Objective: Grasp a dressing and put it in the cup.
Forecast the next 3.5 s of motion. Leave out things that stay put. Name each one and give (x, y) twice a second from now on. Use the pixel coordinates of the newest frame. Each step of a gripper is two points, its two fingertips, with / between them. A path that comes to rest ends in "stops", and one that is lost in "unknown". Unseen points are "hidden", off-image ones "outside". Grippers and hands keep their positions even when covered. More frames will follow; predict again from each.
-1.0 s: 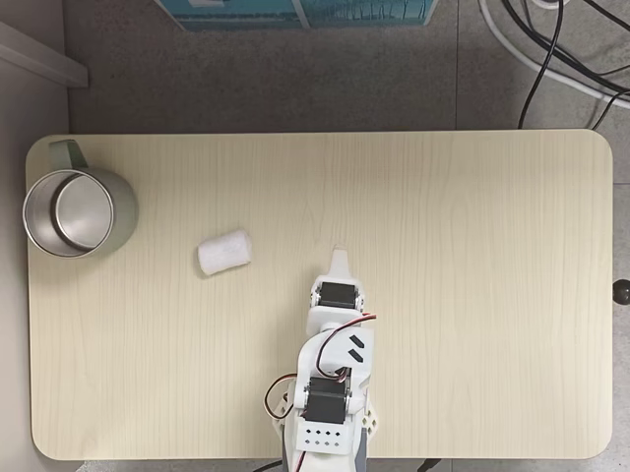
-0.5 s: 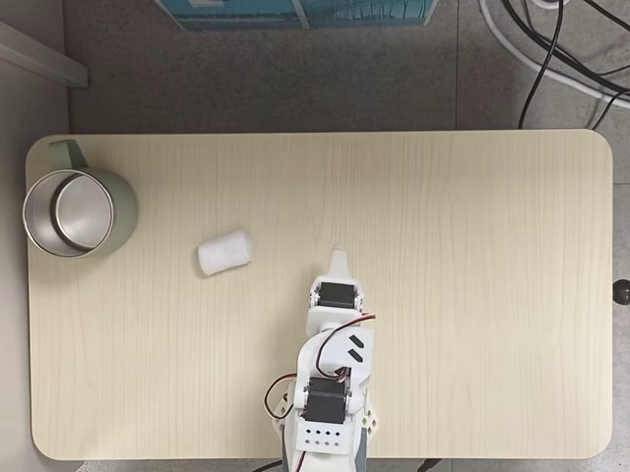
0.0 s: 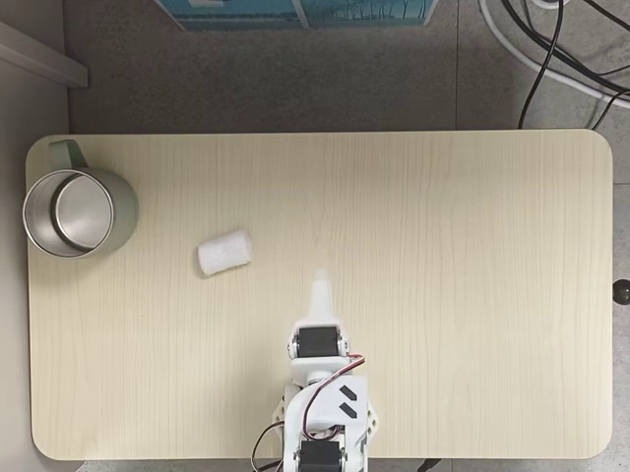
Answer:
white gauze dressing roll: (224, 253) (224, 253) (224, 253) hidden hidden hidden (159, 241) (84, 215)
white robot gripper: (321, 269)/(322, 274) (258, 226)/(271, 251) (228, 235)/(247, 268) (218, 241)/(235, 271) (219, 245)/(232, 268) (204, 246)/(217, 266) (154, 234)/(168, 251) (79, 208)/(95, 224)

